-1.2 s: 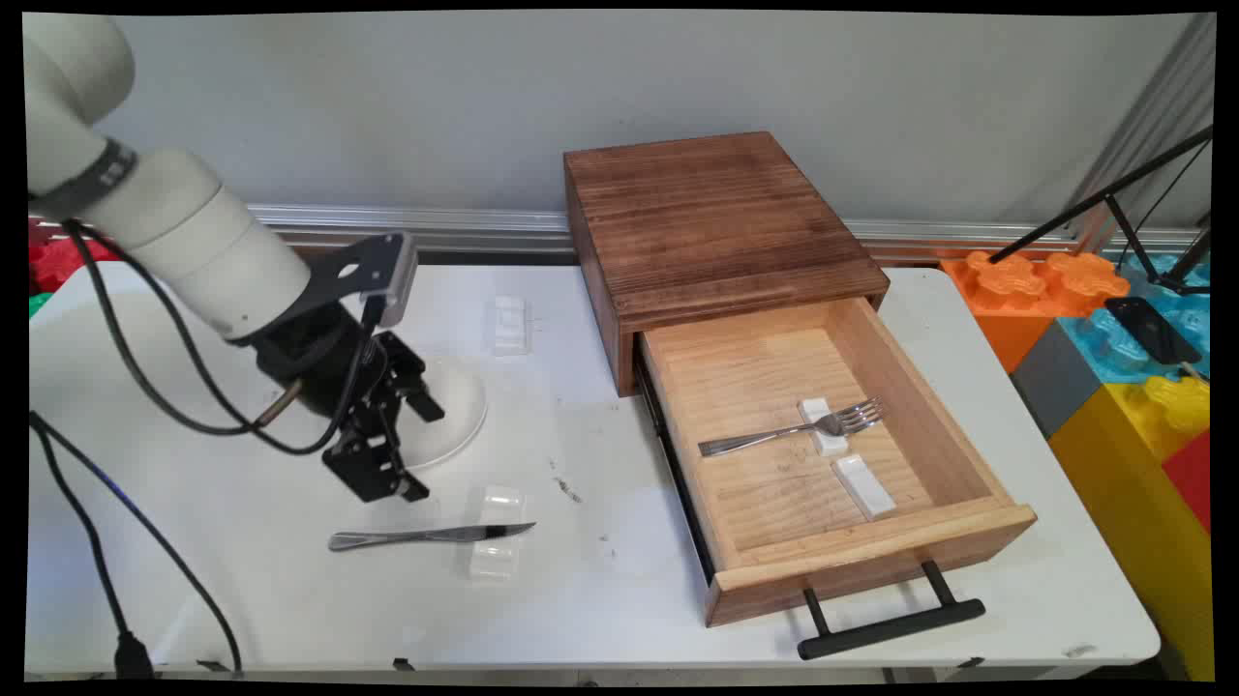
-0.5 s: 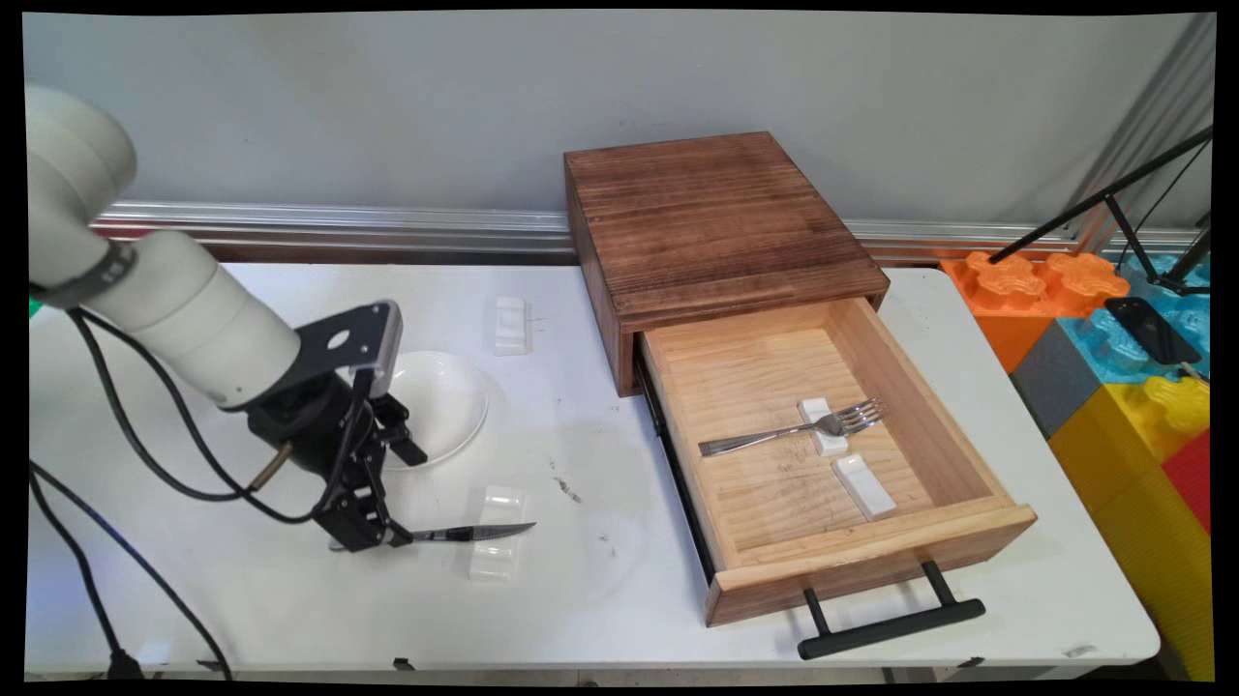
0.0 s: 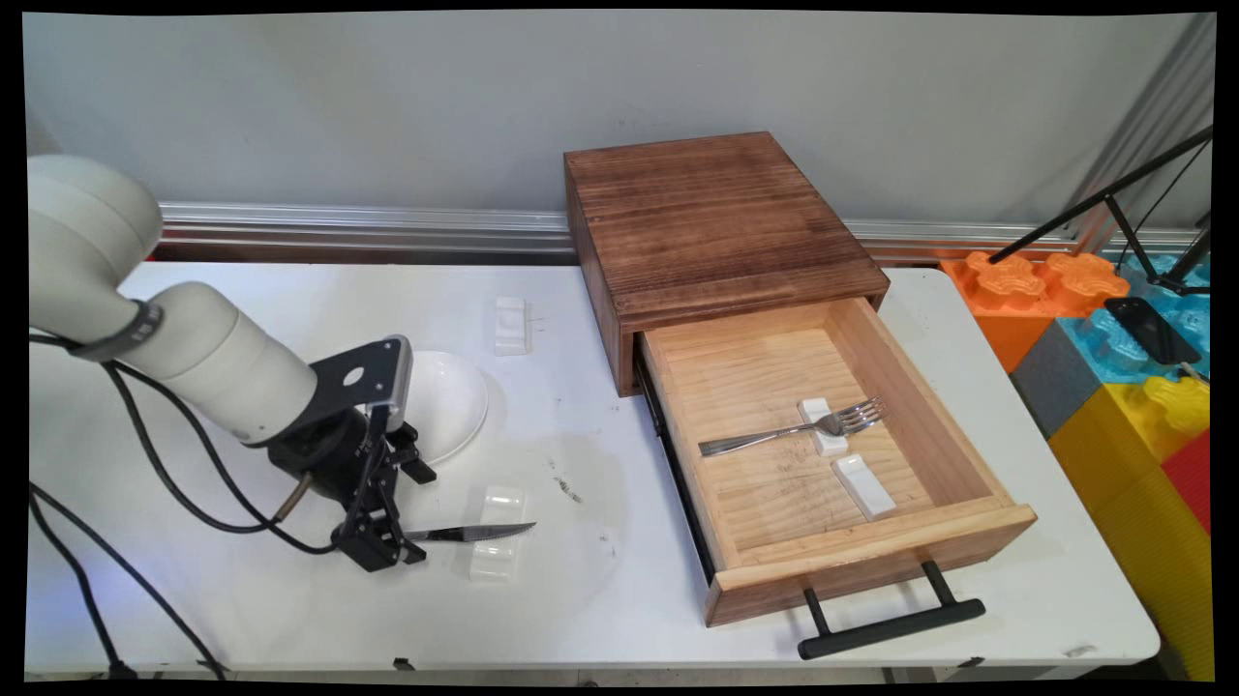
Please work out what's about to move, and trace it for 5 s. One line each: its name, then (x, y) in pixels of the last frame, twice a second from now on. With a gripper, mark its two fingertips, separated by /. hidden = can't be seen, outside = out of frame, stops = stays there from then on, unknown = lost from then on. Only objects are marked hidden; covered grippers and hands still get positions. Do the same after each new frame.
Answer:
table knife: (430, 536) (430, 536) (430, 536) (430, 536) (432, 530) (432, 509) (433, 466) (450, 426) (551, 411) (652, 396) (745, 394)
robot gripper: (416, 557)/(428, 476) (422, 560)/(431, 481) (416, 563)/(428, 483) (422, 552)/(428, 509) (422, 537)/(424, 524) (422, 518)/(424, 504) (422, 476)/(423, 460) (438, 438)/(440, 421) (540, 423)/(539, 406) (642, 409)/(638, 392) (734, 408)/(728, 391)

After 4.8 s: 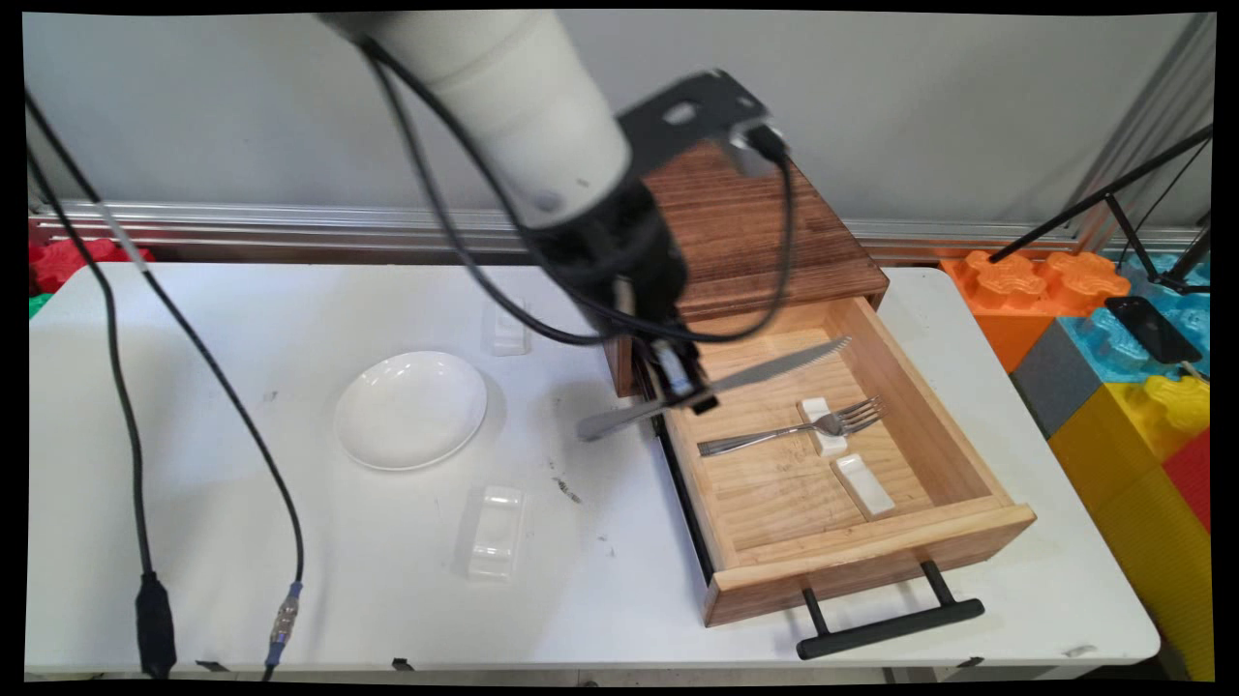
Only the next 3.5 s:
table knife: (712, 387) (787, 408) (823, 433) (836, 451) (832, 466) (826, 476) (822, 483) (821, 495)
robot gripper: (703, 400)/(697, 383) (777, 421)/(770, 404) (825, 449)/(817, 429) (835, 471)/(827, 450) (829, 484)/(821, 464) (823, 492)/(817, 474) (820, 498)/(814, 481) (824, 514)/(809, 476)

